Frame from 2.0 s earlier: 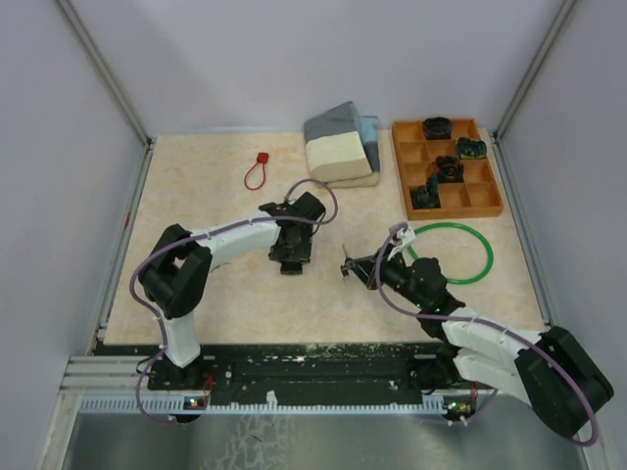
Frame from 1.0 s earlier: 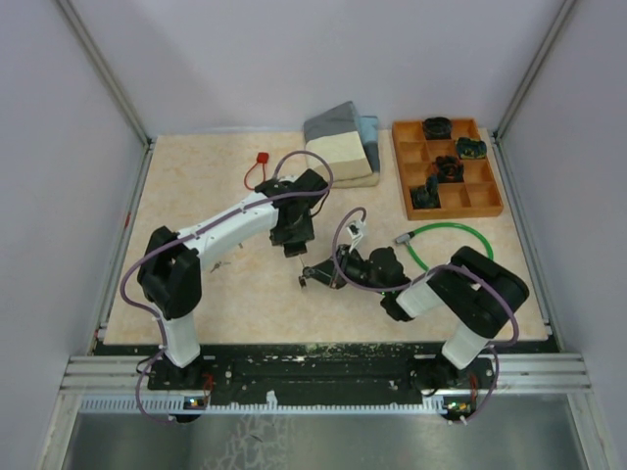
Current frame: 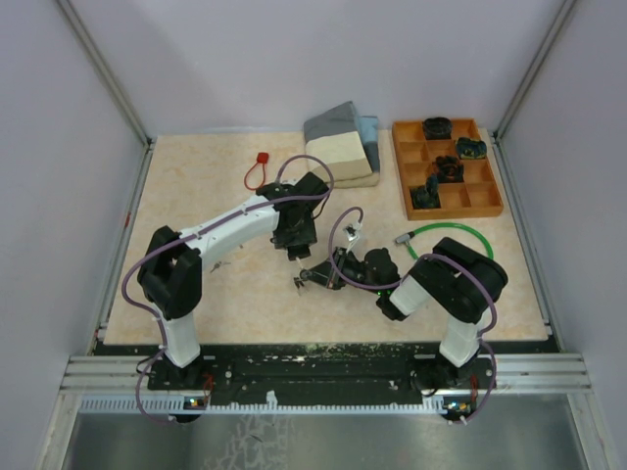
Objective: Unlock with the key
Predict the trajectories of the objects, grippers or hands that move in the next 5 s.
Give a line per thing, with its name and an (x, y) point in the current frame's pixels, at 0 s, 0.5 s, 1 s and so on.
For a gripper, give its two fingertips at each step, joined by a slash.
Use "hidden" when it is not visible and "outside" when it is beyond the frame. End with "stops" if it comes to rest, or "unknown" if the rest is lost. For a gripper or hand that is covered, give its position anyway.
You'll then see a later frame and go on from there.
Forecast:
black padlock: (298, 247) (298, 246) (298, 247) (299, 247) (301, 248) (306, 251) (307, 244) (311, 238) (304, 240) (304, 248) (314, 261)
robot's left gripper: (287, 247)/(307, 243) (288, 246)/(307, 242) (288, 247)/(307, 243) (290, 247)/(309, 243) (293, 250)/(311, 245) (299, 255)/(317, 249) (302, 246)/(318, 241) (312, 242)/(325, 242) (306, 235)/(320, 239) (300, 246)/(311, 251) (315, 258)/(321, 266)
robot's right gripper: (302, 274)/(303, 274) (303, 273)/(304, 273) (305, 272)/(305, 272) (305, 270)/(306, 270) (307, 270)/(308, 270) (310, 266)/(311, 266) (311, 260)/(311, 260) (312, 262)/(312, 262) (317, 255)/(320, 252) (326, 244)/(330, 238) (321, 238)/(322, 231)

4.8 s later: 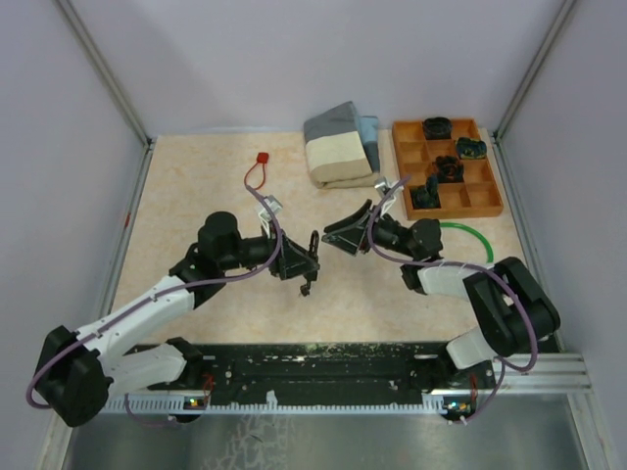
black padlock: (312, 259) (317, 264) (316, 260) (325, 259) (332, 259) (329, 249) (348, 238) (350, 239) (335, 251) (339, 258) (349, 250)
bunch of black-headed keys: (307, 286) (312, 288) (312, 284) (325, 280) (313, 284) (315, 280) (348, 258) (351, 260) (340, 274) (346, 280) (359, 273)
robot's left gripper: (312, 255)/(318, 264) (319, 258)/(324, 267) (312, 254)/(321, 262) (311, 251)/(314, 252) (307, 251)/(310, 251) (297, 245)/(305, 245) (266, 247)/(280, 244) (266, 247)/(281, 244) (271, 247)/(289, 244) (276, 245)/(294, 242) (269, 241)/(288, 238)
robot's right gripper: (323, 235)/(325, 228) (314, 242)/(314, 235) (313, 240)/(313, 239) (327, 244)/(329, 244) (333, 251)/(334, 251) (323, 238)/(325, 237) (336, 228)/(337, 228) (335, 230)/(336, 230) (321, 243)/(322, 242) (320, 255)/(321, 254) (330, 246)/(335, 241)

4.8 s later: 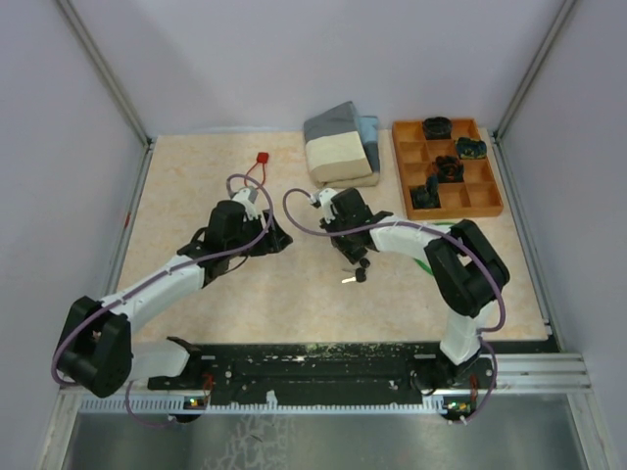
black padlock: (350, 250) (348, 251) (348, 252) (350, 251) (353, 252) (346, 257) (346, 258) stops
bunch of black-headed keys: (359, 273) (359, 273) (358, 274) (357, 276) (353, 279) (343, 283) (342, 283) (342, 284) (344, 284) (350, 284) (351, 282)
robot's left gripper: (272, 241)/(290, 239) (266, 246)/(285, 243) (264, 250)/(284, 247) (264, 251)/(284, 247) (280, 257)/(296, 253) (320, 264)/(331, 261) (337, 270)/(343, 267) (338, 270)/(343, 268) (339, 270)/(343, 268) (339, 272)/(343, 271) (334, 272)/(340, 270)
robot's right gripper: (334, 244)/(335, 242) (324, 243)/(333, 234) (337, 242)/(344, 236) (349, 235)/(349, 235) (352, 236)/(353, 235) (345, 239)/(345, 239) (341, 240)/(344, 238) (342, 248)/(349, 244) (343, 251)/(345, 250) (334, 250)/(335, 250) (326, 259)/(327, 258)

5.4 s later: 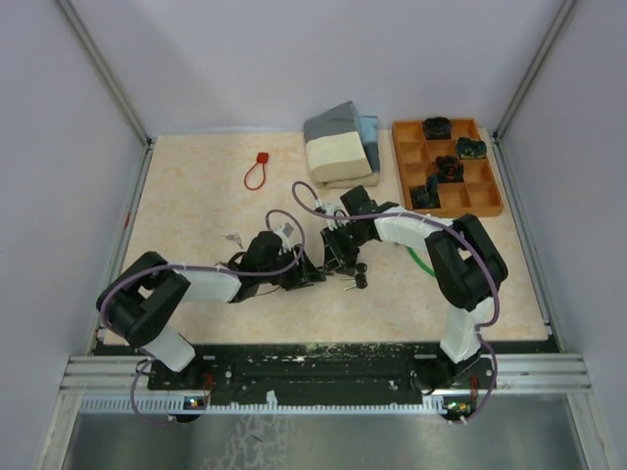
black padlock: (341, 267) (340, 271) (346, 258) (363, 226) (365, 223) stops
bunch of black-headed keys: (358, 279) (358, 280) (360, 273) (372, 249) (372, 249) (372, 249) (372, 249) hidden hidden hidden (367, 250)
green cable lock: (448, 253) (448, 253) (448, 253) (448, 253) (448, 253) (448, 253) (448, 253) (426, 257) (397, 262) (376, 267) (366, 270)
robot's left gripper: (312, 280)/(323, 276) (272, 268)/(288, 261) (242, 260)/(265, 250) (234, 260)/(257, 248) (227, 257)/(253, 245) (224, 257)/(249, 245) (224, 260)/(249, 248) (228, 260)/(253, 249) (231, 258)/(255, 247) (227, 261)/(251, 248) (226, 263)/(251, 249)
robot's right gripper: (324, 273)/(326, 271) (334, 288)/(341, 284) (332, 268)/(340, 262) (344, 234)/(354, 227) (373, 232)/(396, 228) (399, 230)/(420, 234) (403, 232)/(417, 237) (408, 257)/(414, 259) (375, 262)/(380, 261) (316, 270)/(317, 270) (328, 264)/(340, 258)

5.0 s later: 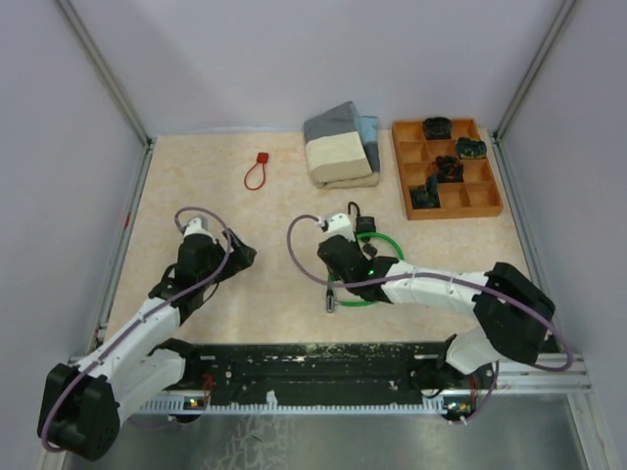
green cable lock: (365, 270) (365, 270) (361, 271) (351, 271) (327, 264) (330, 244) (318, 235) (311, 226) (318, 227) stops
robot's left gripper: (228, 263)/(252, 250) (268, 260)/(291, 255) (283, 262)/(307, 260) (272, 256)/(297, 252) (249, 255)/(276, 248) (241, 254)/(268, 245) (235, 257)/(262, 246) (232, 258)/(258, 246) (226, 250)/(252, 237) (227, 243)/(245, 233) (234, 240)/(239, 238)
robot's right gripper: (334, 262)/(347, 256) (391, 264)/(409, 265) (395, 271)/(400, 272) (385, 260)/(387, 260) (347, 243)/(349, 242) (360, 215)/(361, 215) (333, 213)/(334, 212) (336, 202)/(337, 202) (346, 222)/(356, 218) (352, 235)/(367, 232) (356, 238)/(370, 236)

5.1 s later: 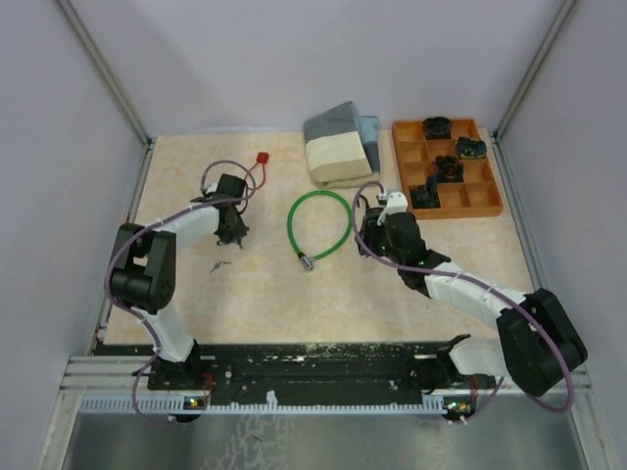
small silver keys: (235, 241) (271, 260) (269, 259) (269, 259) (269, 258) (270, 258) (270, 258) (270, 258) (270, 259) (275, 271) (279, 281)
robot's left gripper: (236, 241)/(239, 239) (268, 266)/(273, 265) (252, 282)/(271, 277) (256, 258)/(275, 251) (266, 245)/(283, 240) (261, 254)/(277, 252) (266, 255)/(276, 254) (266, 255)/(274, 254) (268, 255)/(272, 254) (276, 260)/(278, 259) (270, 277)/(281, 276)
robot's right gripper: (356, 237)/(370, 235) (357, 236)/(371, 234) (356, 238)/(371, 236) (356, 240)/(371, 238) (356, 241)/(371, 239) (356, 242)/(370, 240) (356, 242)/(371, 240) (356, 242)/(370, 240) (353, 243)/(368, 241) (341, 248)/(354, 245) (336, 252)/(350, 248)

